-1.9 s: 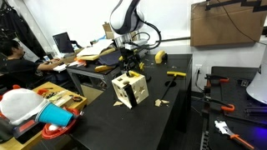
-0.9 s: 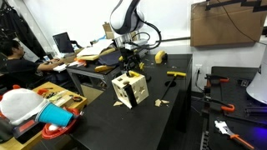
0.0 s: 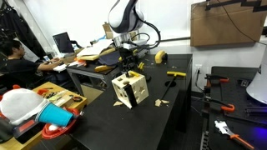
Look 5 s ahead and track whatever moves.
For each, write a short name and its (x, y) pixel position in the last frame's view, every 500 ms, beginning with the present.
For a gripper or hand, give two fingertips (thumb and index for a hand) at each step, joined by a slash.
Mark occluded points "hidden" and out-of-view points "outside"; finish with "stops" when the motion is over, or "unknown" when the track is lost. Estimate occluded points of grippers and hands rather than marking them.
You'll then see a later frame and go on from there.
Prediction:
small yellow T-handle hex key: (134, 75) (133, 77) (132, 77) (132, 78) (132, 78) (132, 78) (132, 78) (132, 77) (130, 74) (129, 67) (129, 58)
human hand on the right: (61, 60)/(64, 59) (59, 60)/(62, 58) (59, 60)/(63, 58) (59, 60)/(63, 59) (60, 63)/(64, 62) (60, 63)/(64, 62) (60, 63)/(64, 62) (60, 63)/(64, 62) (60, 63)/(64, 62) (61, 61)/(65, 59) (55, 56)/(58, 54)
human hand on the left: (56, 60)/(59, 59) (55, 60)/(58, 59) (54, 59)/(57, 58) (46, 55)/(48, 54) (18, 44)/(16, 42) (16, 42)/(13, 40) (10, 40)/(5, 39) (5, 39)/(2, 39) (8, 40)/(4, 40) (3, 41)/(1, 39) outside
gripper: (137, 72)/(128, 77) (134, 75)/(131, 77) (134, 75)/(131, 76) (135, 73)/(129, 76) (136, 70)/(125, 75) (135, 72)/(126, 76) (133, 75)/(130, 77) (132, 76)/(130, 77) (129, 71)/(127, 72) (127, 62)/(125, 63) (127, 52)/(125, 52)

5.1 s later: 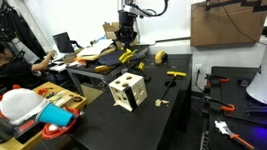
small yellow T-handle hex key: (129, 55) (131, 52) (135, 54) (139, 63) (141, 66) (143, 67) (143, 68) (147, 67) stops
human hand on the right: (53, 54)/(56, 52) outside (10, 47)/(8, 45) (60, 61)/(63, 59) stops
human hand on the left: outside outside (12, 45)/(9, 44) (55, 60)/(58, 59) stops
gripper: (127, 50)/(125, 50) (129, 47)/(127, 47) (135, 48)/(132, 48) (139, 59)/(137, 59) (142, 62)/(139, 62) (144, 64)/(142, 64) (144, 64)/(142, 65) (148, 63)/(146, 63) (147, 62)/(145, 62) (145, 65)/(143, 65) (147, 65)/(144, 65)

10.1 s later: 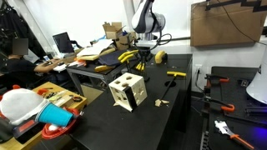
gripper: (145, 67)/(143, 66) (151, 68)/(142, 67) (153, 68)/(141, 67) (151, 62)/(139, 61) (150, 57)/(138, 54) (148, 52)/(136, 49) (148, 52)/(135, 50) (148, 53)/(135, 51) (151, 52)/(138, 51) (149, 52)/(136, 52) (148, 53)/(136, 54)

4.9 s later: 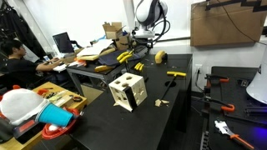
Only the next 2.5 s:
human hand on the left: (56, 60)/(59, 59) (56, 60)/(59, 59) (55, 61)/(58, 60) (35, 51)/(34, 48) (20, 47)/(18, 45) (10, 44)/(7, 41)
gripper: (148, 53)/(135, 53) (151, 47)/(139, 48) (156, 40)/(144, 45) (153, 38)/(144, 46) (148, 36)/(142, 43) (145, 35)/(140, 41)

